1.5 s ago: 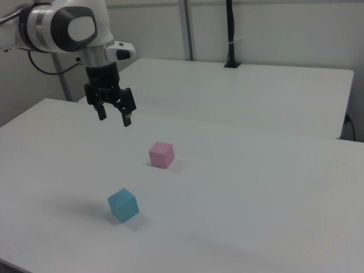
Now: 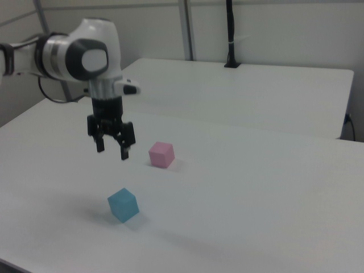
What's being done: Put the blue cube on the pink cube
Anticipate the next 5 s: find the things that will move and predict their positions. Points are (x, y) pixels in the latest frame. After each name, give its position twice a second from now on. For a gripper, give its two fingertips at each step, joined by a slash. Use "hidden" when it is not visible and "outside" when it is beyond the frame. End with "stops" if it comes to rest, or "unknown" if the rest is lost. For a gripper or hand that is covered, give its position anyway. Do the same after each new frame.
blue cube: (123, 205) (123, 204) (123, 202) (126, 195) (145, 159) (161, 128) (159, 136) (158, 143) stops
gripper: (125, 159)/(103, 152) (132, 191)/(111, 183) (138, 206)/(118, 199) (135, 193)/(120, 190) (153, 116)/(137, 116) (171, 129)/(156, 129) (167, 137)/(153, 137) (168, 142)/(154, 141) (173, 138)/(152, 136) (160, 117)/(139, 114) (127, 115)/(104, 111)

